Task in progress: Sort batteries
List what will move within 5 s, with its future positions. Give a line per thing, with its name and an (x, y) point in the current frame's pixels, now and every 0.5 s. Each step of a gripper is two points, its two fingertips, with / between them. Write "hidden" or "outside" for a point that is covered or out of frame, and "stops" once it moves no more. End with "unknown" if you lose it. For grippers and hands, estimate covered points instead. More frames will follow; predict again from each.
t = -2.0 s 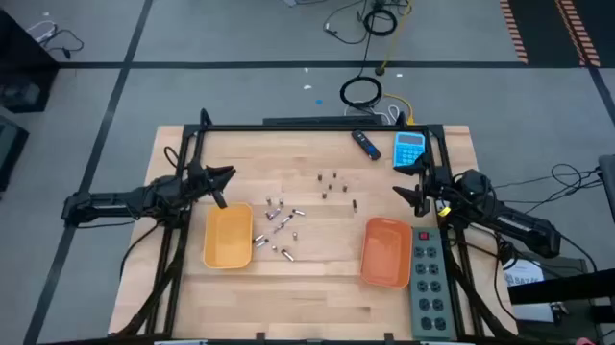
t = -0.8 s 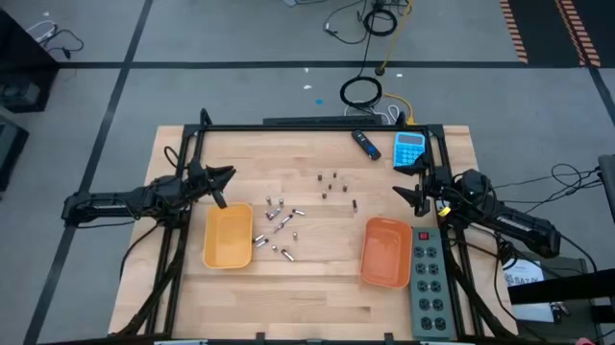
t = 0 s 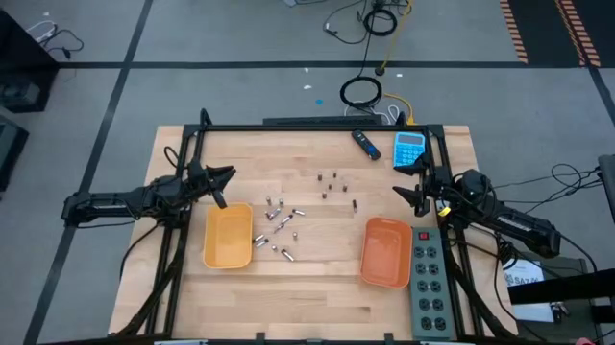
robot's left gripper: (234, 168)/(236, 170) (234, 168)/(236, 170) (234, 168)/(236, 170) (235, 168)/(236, 170) (234, 167)/(236, 170) (233, 163)/(235, 166) (232, 161)/(234, 164) (228, 149)/(230, 152) (243, 143)/(245, 146) (254, 142)/(257, 145) (263, 142)/(268, 149)
robot's right gripper: (394, 186)/(394, 168) (401, 177)/(400, 161) (400, 175)/(399, 160) (414, 172)/(412, 154) (413, 188)/(407, 169) (419, 187)/(412, 167) (425, 178)/(420, 158) (422, 179)/(417, 158) (401, 177)/(399, 157) (374, 175)/(373, 160) (361, 186)/(362, 171)

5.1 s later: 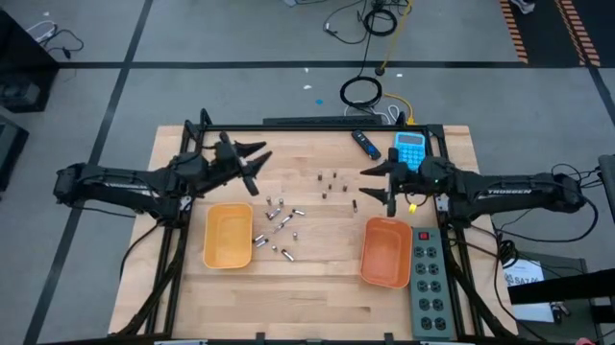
robot's left gripper: (268, 143)/(273, 151) (277, 179)/(280, 190) (272, 195)/(275, 205) stops
robot's right gripper: (359, 189)/(360, 174) (352, 194)/(355, 180) (346, 185)/(349, 173) (345, 192)/(347, 180) (345, 193)/(347, 183) (345, 192)/(347, 184) (346, 190)/(346, 186) (346, 188)/(346, 187) (347, 189)/(347, 187) (349, 193)/(350, 187) (356, 195)/(356, 193)

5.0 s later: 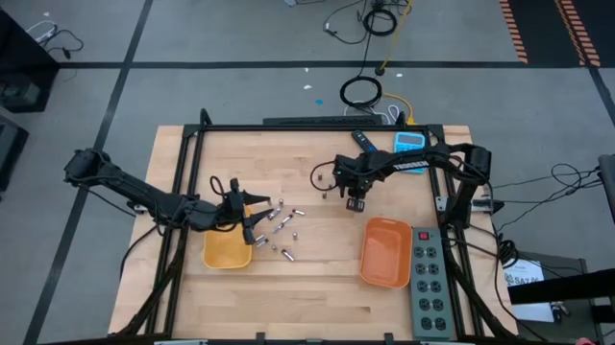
robot's left gripper: (271, 199)/(274, 210) (271, 199)/(274, 210) (270, 203)/(273, 213) (271, 202)/(274, 212) (266, 199)/(270, 208) (275, 189)/(279, 198) (276, 174)/(279, 184) (277, 178)/(280, 188) (277, 170)/(280, 179) stops
robot's right gripper: (356, 195)/(356, 193) (350, 188)/(351, 187) (363, 213)/(362, 212) (386, 245)/(386, 240) (370, 217)/(372, 206) (351, 189)/(353, 178) (324, 174)/(325, 163) (320, 180)/(319, 169) (320, 178)/(319, 168) (319, 182)/(319, 173) (317, 179)/(317, 177)

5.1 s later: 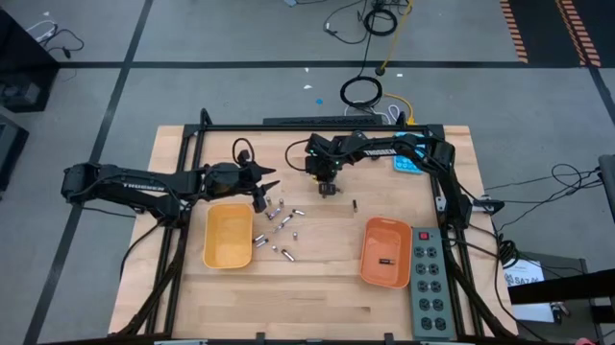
black and copper battery: (386, 262) (386, 262) (386, 262) (386, 262) (386, 262) (387, 266) (388, 272) (388, 274) stops
robot's left gripper: (276, 171)/(280, 181) (272, 176)/(275, 185) (274, 179)/(276, 188) (271, 183)/(274, 193) (277, 180)/(281, 190) (276, 176)/(280, 186) (275, 176)/(279, 186) (275, 174)/(279, 185) (275, 174)/(279, 184) (274, 170)/(278, 179) (268, 187)/(270, 197)
robot's right gripper: (317, 179)/(317, 177) (321, 185)/(321, 183) (364, 236)/(364, 234) (372, 231)/(374, 220) (338, 201)/(340, 192) (321, 196)/(322, 184) (322, 199)/(322, 188) (321, 194)/(322, 192) (350, 220)/(350, 218) (379, 231)/(381, 224) (360, 201)/(364, 187)

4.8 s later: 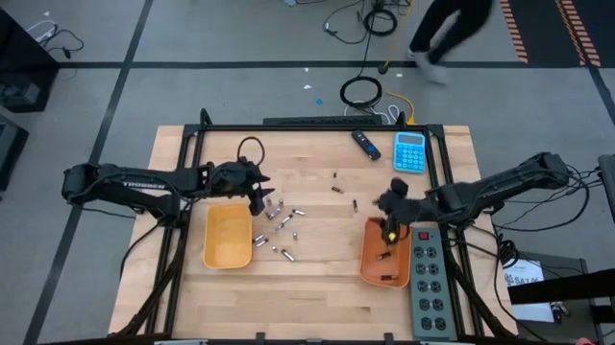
black and copper battery: (383, 256) (385, 263) (389, 271) stops
robot's left gripper: (271, 180)/(274, 189) (264, 188)/(266, 198) (273, 190)/(271, 200) (271, 193)/(270, 203) (271, 194)/(270, 204) (272, 198)/(272, 202) (279, 177)/(279, 179) (243, 230)/(243, 232) (254, 218)/(256, 228) (275, 237)/(275, 248) (276, 242)/(276, 253)
robot's right gripper: (368, 217)/(372, 203) (349, 177)/(352, 165) (338, 173)/(341, 162) (338, 169)/(342, 158) (338, 170)/(341, 159) (339, 171)/(342, 159) (337, 169)/(341, 159) (340, 176)/(344, 165) stops

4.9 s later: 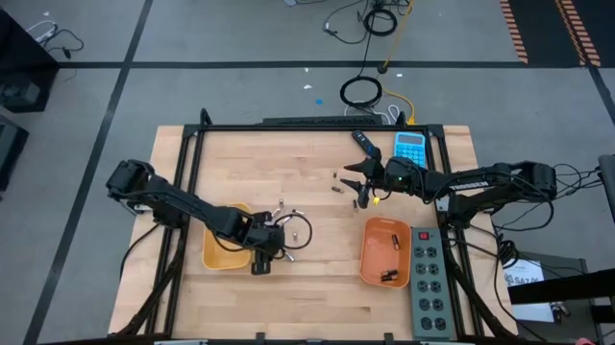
robot's left gripper: (276, 243)/(276, 254) (277, 241)/(277, 253) (277, 239)/(277, 251) (277, 241)/(277, 251) (276, 247)/(276, 250) (266, 234)/(266, 236) (231, 224)/(234, 235) (259, 201)/(261, 213) (277, 191)/(279, 202) (284, 197)/(286, 208) (286, 202)/(286, 204)

